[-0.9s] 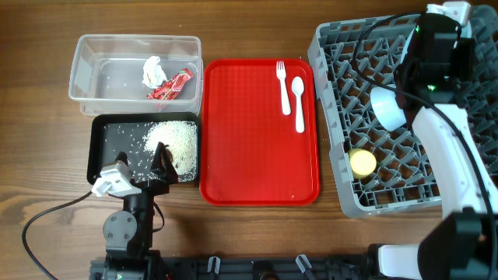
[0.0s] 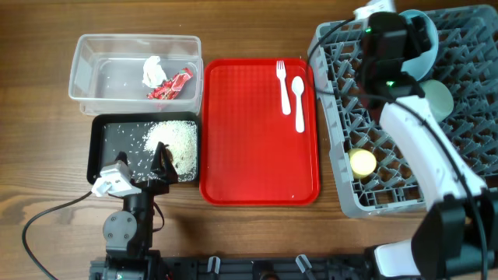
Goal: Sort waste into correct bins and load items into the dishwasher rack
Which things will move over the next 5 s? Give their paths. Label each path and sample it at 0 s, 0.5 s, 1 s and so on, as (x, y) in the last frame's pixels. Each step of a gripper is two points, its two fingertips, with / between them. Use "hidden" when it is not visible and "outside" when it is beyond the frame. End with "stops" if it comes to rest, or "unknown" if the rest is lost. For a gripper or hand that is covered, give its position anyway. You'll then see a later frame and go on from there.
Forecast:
white plastic fork: (283, 87) (283, 87) (283, 87) (282, 90) (302, 87) (355, 76) hidden hidden hidden (332, 84) hidden
white plastic spoon: (299, 103) (299, 103) (299, 103) (299, 103) (299, 103) (299, 103) (299, 103) (297, 105) (291, 109) (346, 81) (341, 97)
robot's right gripper: (381, 38)/(417, 22) (254, 104)/(287, 93) (262, 87)/(291, 81) (279, 88)/(283, 88) (284, 68)/(285, 68) (353, 68)/(355, 68) (294, 83)/(314, 76) (284, 101)/(303, 99) (288, 106)/(289, 106) (346, 64)/(347, 64) (324, 65)/(344, 60)

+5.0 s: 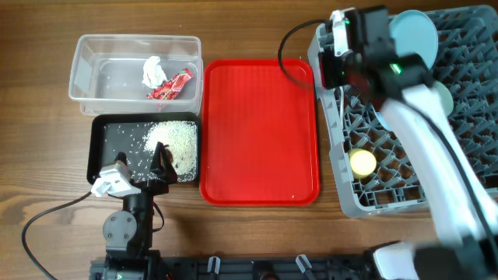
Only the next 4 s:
robot's right gripper: (321, 63)/(343, 57) (294, 112)/(337, 80) (351, 112)/(411, 83) (346, 144)/(396, 128) (335, 146)/(380, 133) (331, 151)/(374, 138) stops

